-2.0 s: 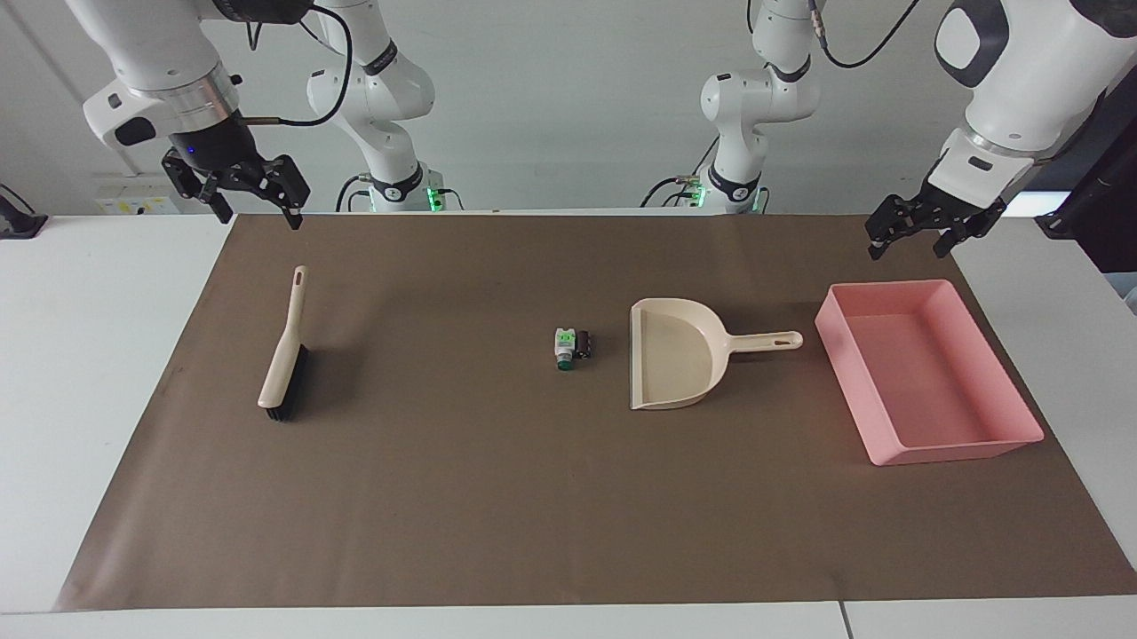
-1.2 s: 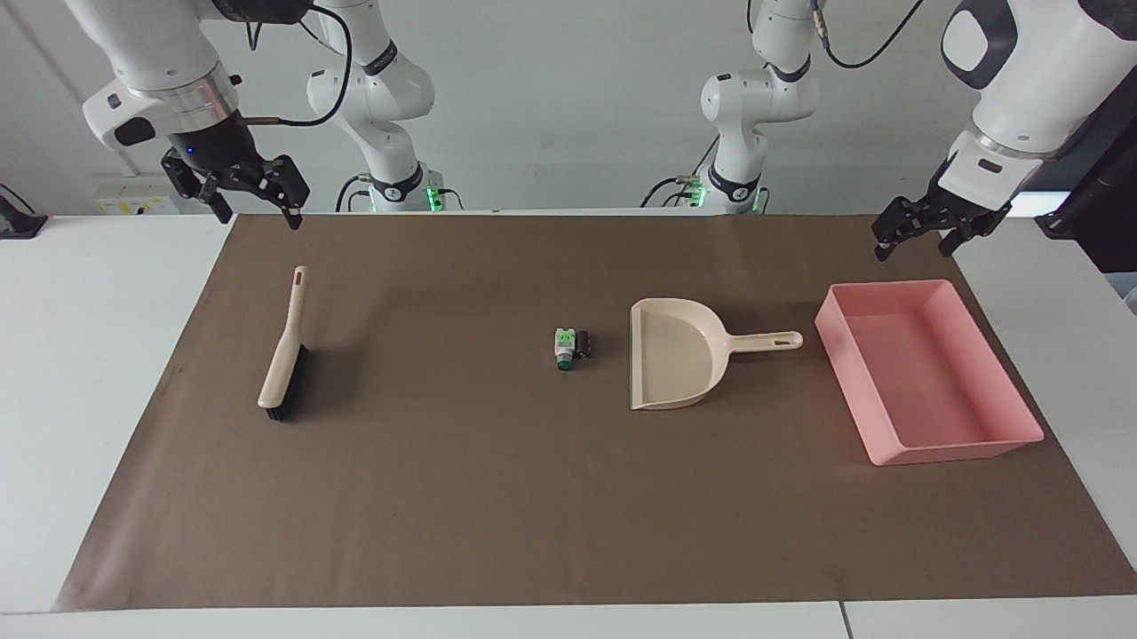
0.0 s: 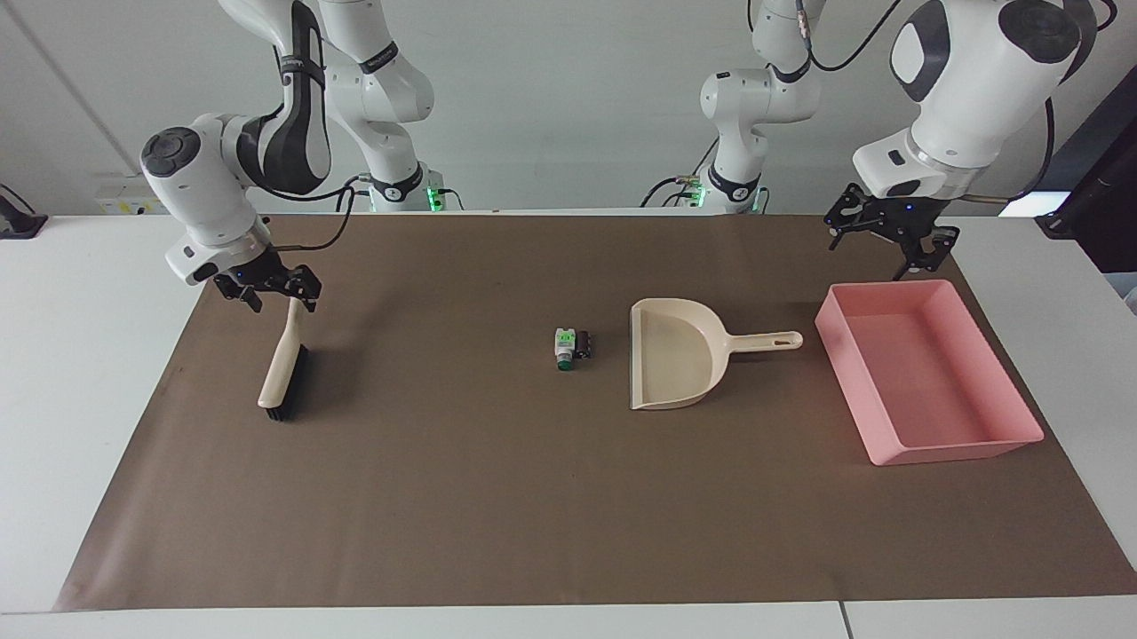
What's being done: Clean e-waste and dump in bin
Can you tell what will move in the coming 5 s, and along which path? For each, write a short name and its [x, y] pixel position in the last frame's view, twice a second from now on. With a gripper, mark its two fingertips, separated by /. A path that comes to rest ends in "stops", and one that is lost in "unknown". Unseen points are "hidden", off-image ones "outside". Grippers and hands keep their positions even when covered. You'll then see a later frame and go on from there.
beige hand brush: [286, 353] [286, 353] [286, 353] [286, 353] [287, 353] [294, 353] [323, 350] [391, 340] [466, 322] [516, 319] [561, 325]
robot's left gripper: [840, 245]/[900, 272] [806, 255]/[836, 298] [772, 292]/[794, 333] [743, 319]/[762, 357] [735, 322]/[750, 357] [735, 325]/[749, 356] [738, 334]/[745, 350] [753, 331]/[759, 345] [729, 327]/[732, 341] stops
robot's right gripper: [259, 309]/[310, 309] [264, 317]/[312, 317] [272, 316]/[318, 315] [283, 316]/[316, 316] [293, 315]/[312, 315] [297, 314]/[310, 313] [322, 311]/[336, 310] [398, 299]/[412, 299] [465, 281]/[478, 281] [503, 280]/[516, 280] [547, 289]/[559, 289]

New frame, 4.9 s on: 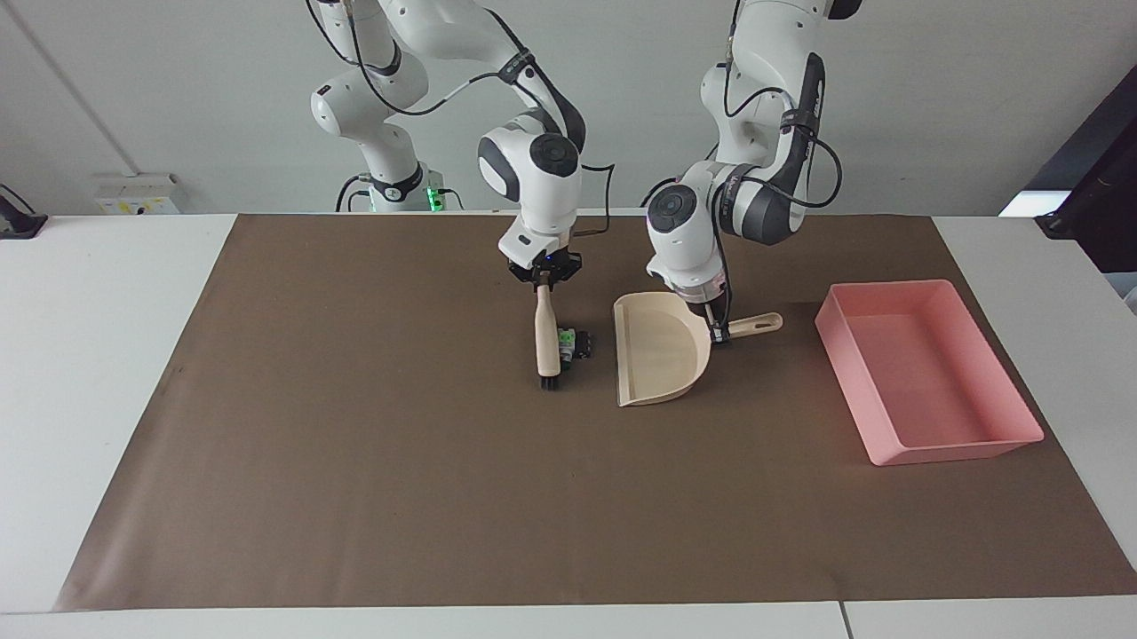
beige hand brush: [545, 327] [619, 319] [636, 313] [630, 292] [546, 280] [369, 316] [304, 337] [276, 346] stops
beige dustpan: [673, 344] [673, 345] [675, 349] [678, 354] [687, 351] [758, 331] [874, 319] [949, 322] [970, 332] [973, 321] [965, 299]
green push-button switch: [567, 348] [644, 336] [660, 339] [665, 342] [676, 340] [743, 317] [859, 303] [931, 306] [929, 322] [893, 373] [886, 386]
black capacitor: [585, 344] [665, 347] [675, 357] [685, 364] [705, 364] [781, 343] [901, 326] [964, 328] [914, 346] hidden [869, 364]
robot's left gripper: [724, 330]/[727, 344] [724, 330]/[727, 344] [724, 334]/[727, 348] [730, 342]/[734, 356] [735, 343]/[739, 357] [816, 315]/[823, 329] [945, 293]/[957, 306] [1033, 288]/[1047, 303] [1050, 301]/[1058, 318] [1046, 283]/[1054, 300] [1057, 248]/[1069, 264]
robot's right gripper: [534, 289]/[546, 289] [607, 283]/[619, 280] [631, 277]/[642, 274] [622, 261]/[634, 258] [557, 229]/[571, 228] [375, 267]/[389, 267] [299, 295]/[313, 295] [277, 308]/[291, 308] stops

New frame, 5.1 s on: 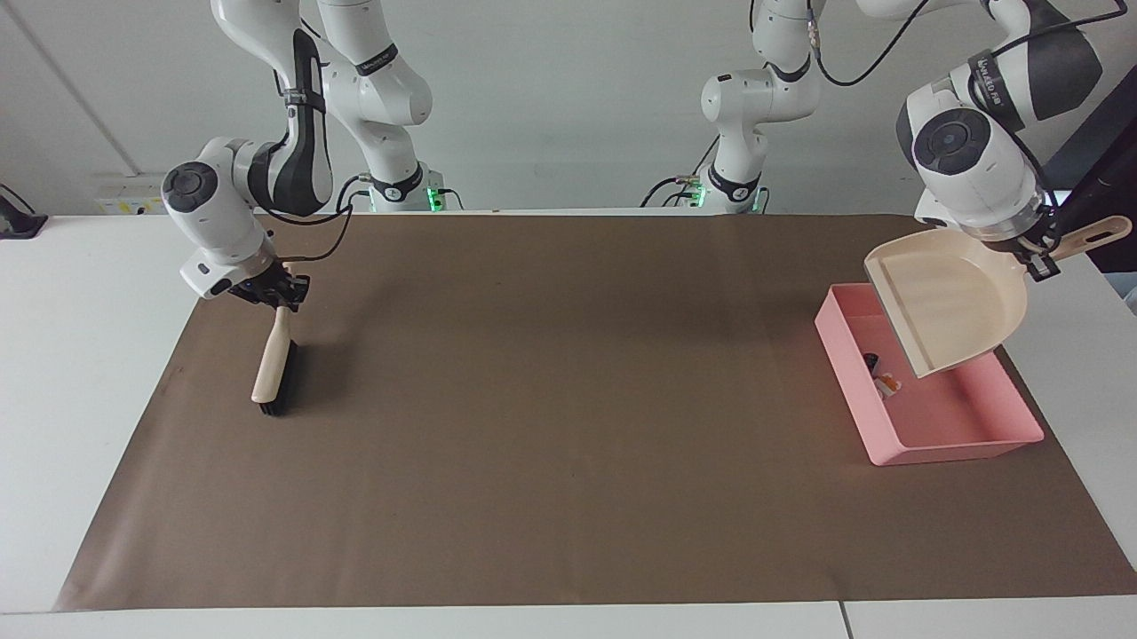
beige dustpan: [963, 295] [823, 312] [758, 335] [713, 348] [708, 349] stops
robot's left gripper: [1037, 251]/[1049, 267] [887, 288]/[893, 304] [797, 323]/[800, 338] [763, 340]/[766, 355] [763, 340]/[766, 355] [758, 340]/[763, 354] [758, 327]/[770, 358] [768, 292]/[815, 314] [819, 303]/[873, 302] [879, 255]/[937, 250] [885, 237]/[942, 231]
robot's right gripper: [280, 310]/[293, 310] [259, 309]/[305, 308] [266, 294]/[323, 295] [253, 240]/[317, 245] [227, 230]/[292, 236] [219, 216]/[284, 222] [225, 215]/[289, 221] [222, 213]/[287, 219] [231, 215]/[297, 220] stops

